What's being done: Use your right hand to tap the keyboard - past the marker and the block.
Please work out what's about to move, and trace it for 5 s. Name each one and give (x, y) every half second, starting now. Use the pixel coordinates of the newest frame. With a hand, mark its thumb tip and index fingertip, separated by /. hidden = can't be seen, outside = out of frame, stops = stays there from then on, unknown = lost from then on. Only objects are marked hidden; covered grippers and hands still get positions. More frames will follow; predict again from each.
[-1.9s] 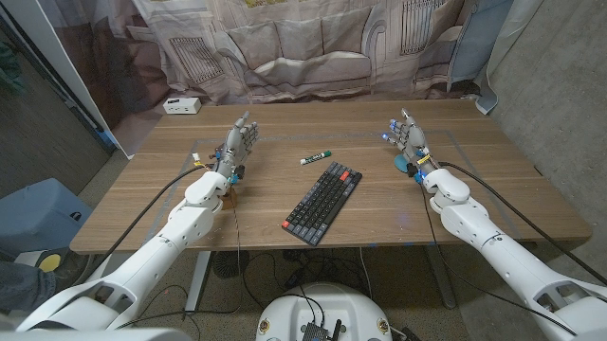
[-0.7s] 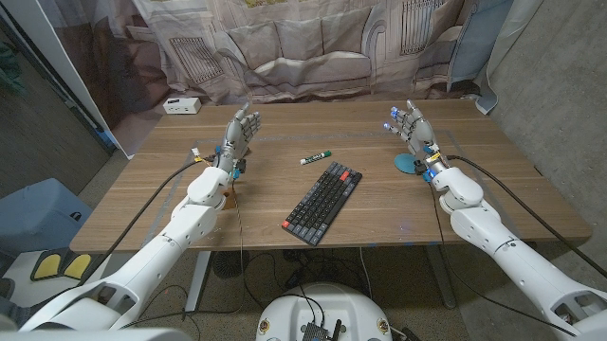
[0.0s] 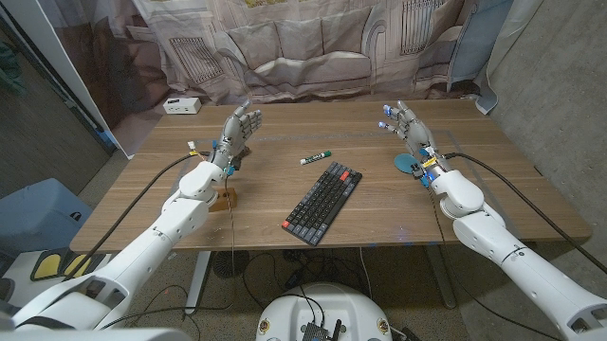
left robot hand: (249, 101)/(260, 111) (250, 103)/(260, 112) (251, 104)/(261, 113) (251, 105)/(261, 114) (251, 107)/(260, 115) (251, 108)/(260, 116) (252, 109)/(262, 117) (254, 109)/(264, 117) (256, 110)/(266, 117) stops
right robot hand: (399, 102)/(385, 107) (392, 108)/(380, 111) (384, 113)/(375, 114) (378, 119)/(371, 117) (374, 125)/(372, 117) (369, 131)/(370, 116) (365, 136)/(368, 117) (361, 142)/(364, 121) (357, 148)/(360, 125) (351, 150)/(354, 131) (346, 152)/(347, 137)

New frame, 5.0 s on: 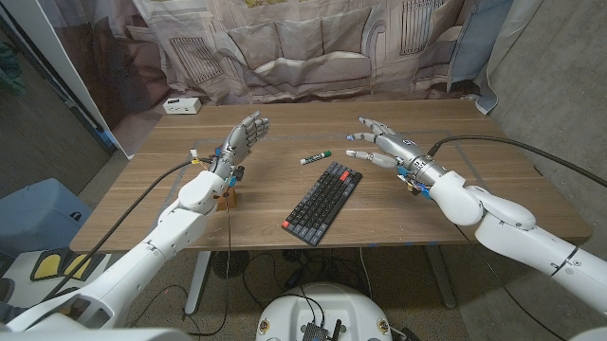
right robot hand: (346, 152)/(347, 137) (341, 154)/(342, 141) (339, 157)/(340, 143) (337, 160)/(339, 145) (334, 164)/(337, 150) (334, 167)/(337, 154) (335, 170)/(338, 159) (335, 172)/(339, 163) (335, 176)/(341, 167) (335, 179)/(342, 170) (336, 182)/(342, 174)

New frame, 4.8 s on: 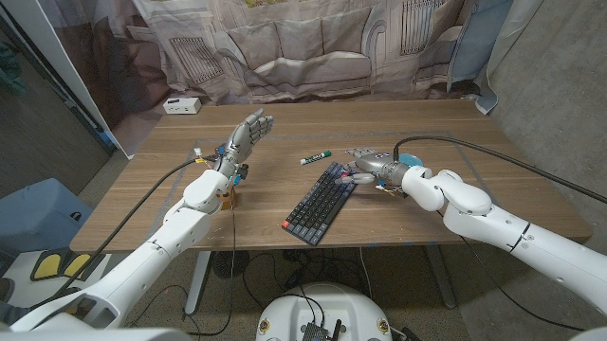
right robot hand: (336, 181)/(342, 172) (336, 184)/(342, 176) (337, 186)/(342, 178) (337, 185)/(342, 178) (336, 185)/(342, 178) (336, 185)/(342, 178) (336, 185)/(342, 178) (334, 182)/(342, 173) (334, 177)/(340, 164) (335, 173)/(339, 153) (336, 170)/(340, 141)

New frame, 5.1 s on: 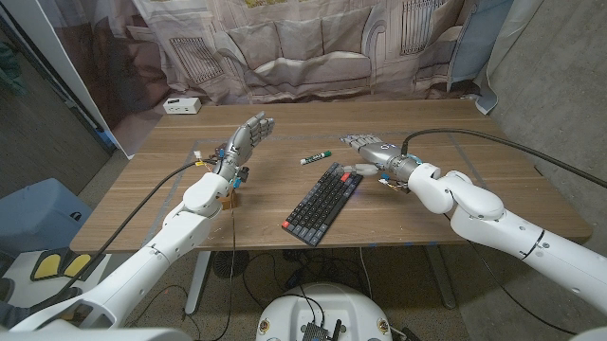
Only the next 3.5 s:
right robot hand: (337, 170)/(340, 139) (338, 162)/(345, 131) (341, 153)/(350, 124) (345, 143)/(355, 118) (351, 132)/(361, 112) (358, 120)/(368, 107) (366, 112)/(372, 105) (378, 106)/(380, 103)

